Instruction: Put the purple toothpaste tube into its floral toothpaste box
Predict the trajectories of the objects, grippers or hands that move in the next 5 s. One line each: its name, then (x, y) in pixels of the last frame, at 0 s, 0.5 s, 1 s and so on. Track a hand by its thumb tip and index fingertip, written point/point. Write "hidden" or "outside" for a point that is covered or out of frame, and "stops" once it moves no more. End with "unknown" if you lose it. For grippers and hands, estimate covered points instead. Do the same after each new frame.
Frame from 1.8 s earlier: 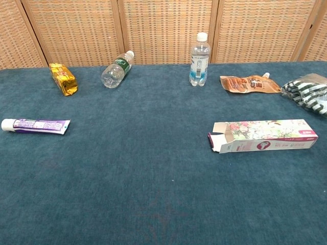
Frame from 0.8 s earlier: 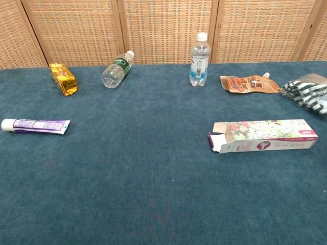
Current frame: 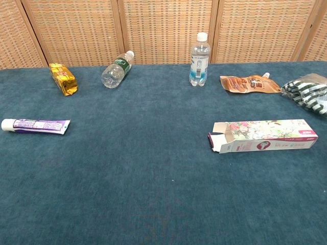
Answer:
purple toothpaste tube: (36, 126) (36, 126) (36, 126) (36, 126) (35, 128) (42, 119) (40, 94) (30, 70) (31, 69) (33, 73) (37, 79)
left robot hand: outside (0, 115)/(16, 94) (5, 123)/(19, 103) (13, 132)/(27, 114) (22, 137)/(31, 122) (34, 127)/(36, 113) (31, 103)/(30, 88) (20, 80)/(17, 62) (20, 79)/(17, 61) (23, 83)/(20, 65) (26, 88)/(23, 71)
right robot hand: outside outside outside outside outside outside outside outside (292, 138)/(260, 85) (272, 145)/(243, 102) (268, 151)/(245, 116)

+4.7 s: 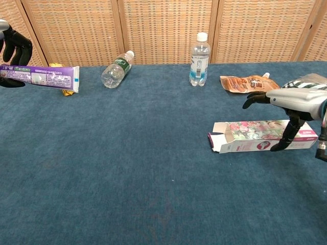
purple toothpaste tube: (35, 76) (38, 82) (40, 82) (45, 77) (59, 67) (78, 57) (98, 70) (108, 83) (117, 92) (128, 99) (144, 99)
floral toothpaste box: (266, 136) (266, 136) (269, 140) (265, 126) (258, 114) (246, 113) (235, 116) (229, 120) (226, 122) (223, 122) (218, 121)
left robot hand: (25, 85)/(21, 67) (27, 90)/(25, 73) (29, 90)/(27, 73) (34, 86)/(31, 68) (48, 78)/(45, 56) (66, 69)/(65, 45) (84, 80)/(86, 57) (94, 91)/(97, 69) (103, 100)/(107, 78) (113, 107)/(117, 85) (129, 108)/(131, 86)
right robot hand: (271, 150)/(243, 108) (267, 152)/(246, 120) (263, 152)/(254, 127) (258, 138)/(251, 111) (250, 127)/(245, 96) (239, 127)/(233, 93) (229, 131)/(223, 97) (224, 135)/(217, 101) (221, 137)/(214, 102) (218, 138)/(212, 102) (214, 138)/(207, 101)

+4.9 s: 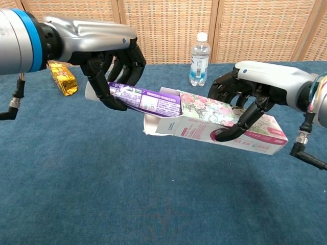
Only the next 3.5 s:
purple toothpaste tube: (142, 100) (154, 97) (174, 77) hidden hidden hidden hidden hidden
floral toothpaste box: (219, 122) (214, 118) (208, 102) (219, 85) (248, 87) (297, 119) (326, 151) (319, 167)
left robot hand: (126, 109)/(129, 87) (139, 103)/(142, 83) (144, 83)/(163, 60) (150, 55)/(165, 22) (130, 44)/(150, 2) (73, 65)/(103, 18) (25, 95)/(52, 46) (0, 113)/(18, 66)
right robot hand: (216, 138)/(208, 101) (209, 135)/(203, 99) (203, 113)/(203, 78) (214, 94)/(218, 62) (241, 93)/(246, 63) (272, 110)/(276, 80) outside (321, 185)/(305, 140)

